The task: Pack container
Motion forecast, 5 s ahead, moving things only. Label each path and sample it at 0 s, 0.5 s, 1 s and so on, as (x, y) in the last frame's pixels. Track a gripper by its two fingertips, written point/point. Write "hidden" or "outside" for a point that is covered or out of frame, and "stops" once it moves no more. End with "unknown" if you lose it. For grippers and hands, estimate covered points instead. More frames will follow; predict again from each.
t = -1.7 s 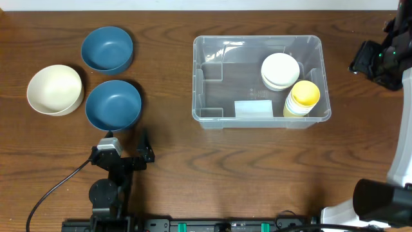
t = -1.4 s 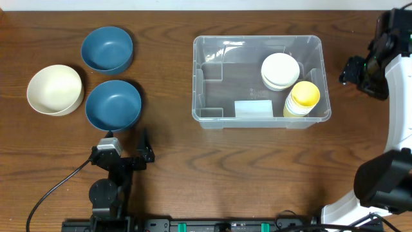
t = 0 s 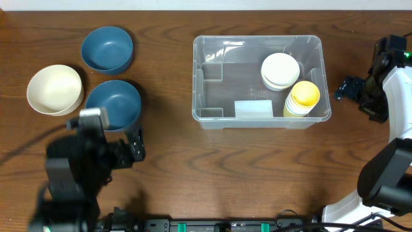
blue bowl: (113, 105) (113, 105) (113, 105) (113, 105) (113, 105) (108, 94) (165, 71) (209, 63) (226, 67) (230, 81) (231, 87)
robot's left gripper: (102, 130)/(139, 126) (107, 106)/(144, 107) (121, 100)/(151, 101) (131, 100)/(148, 101) (140, 108)/(141, 108) (135, 95)/(135, 95) (192, 83)/(193, 83) (232, 91)/(232, 92) (246, 94)/(246, 94) stops

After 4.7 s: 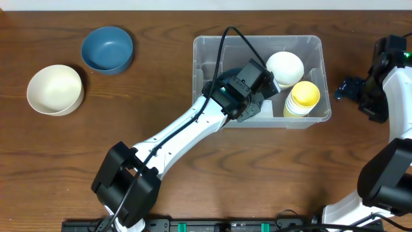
blue bowl: (107, 50) (107, 50) (107, 50) (107, 51) (106, 53) (105, 55) (111, 53) (121, 49) (165, 59) (206, 70) (225, 73)
robot's left gripper: (246, 97)/(247, 98) (240, 86)/(242, 90) (148, 23)/(174, 32) (110, 20)/(134, 24) (120, 45)/(139, 49) (125, 59)/(138, 61) (135, 65)/(136, 65) (141, 49)/(142, 49) (210, 82)/(211, 83) (239, 102)/(239, 103) (247, 97)/(248, 98)

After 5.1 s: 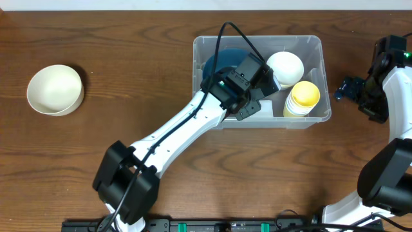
blue bowl: (229, 73) (232, 84) stops
robot's left gripper: (247, 98)/(247, 99) (239, 91)/(245, 104) (179, 53)/(190, 59) (203, 79)/(203, 79) (212, 93)/(213, 93) (215, 89)/(216, 89) (216, 93)/(216, 94) (217, 95)/(217, 96) (217, 98)/(218, 99) (185, 49)/(196, 55) (68, 54)/(92, 52)

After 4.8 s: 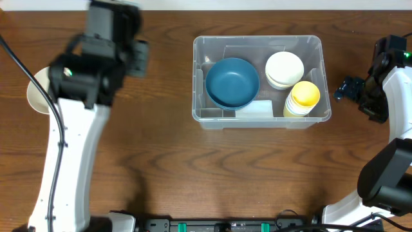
cream bowl: (55, 90) (55, 90) (55, 90) (55, 90) (55, 90) (60, 94) (69, 93) (97, 70) (162, 52) (209, 68) (232, 69)
robot's left gripper: (106, 48)/(130, 51) (51, 59)/(79, 53) (53, 70)/(78, 60) (69, 82)/(89, 74) (75, 85)/(90, 79) (84, 85)/(86, 84) (96, 88)/(97, 87) (116, 50)/(116, 50) (205, 69)/(205, 69) (244, 100)/(245, 101) (249, 95)/(249, 95)

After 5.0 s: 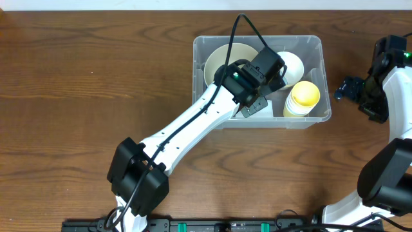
cream bowl: (232, 69) (232, 80) stops
robot's left gripper: (249, 95)/(249, 95) (241, 88)/(247, 99) (223, 76)/(233, 86) (148, 68)/(170, 74) (100, 75)/(140, 73) (98, 87)/(138, 85) (60, 84)/(106, 71) (68, 110)/(109, 98) (101, 117)/(137, 116) (111, 125)/(144, 123) (114, 131)/(148, 130)

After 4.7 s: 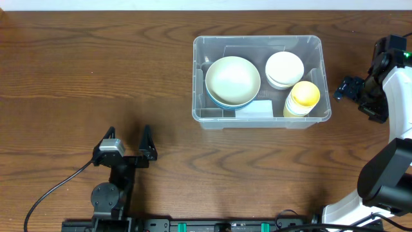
robot's right gripper: (339, 100)/(369, 117) (339, 100)/(369, 117) (339, 100)/(369, 117) (339, 100)/(369, 117) (342, 95)/(375, 113) (378, 49)/outside (328, 70)/(367, 75) (302, 117)/(338, 113) (290, 130)/(323, 124) (292, 132)/(326, 126) (302, 129)/(338, 128)

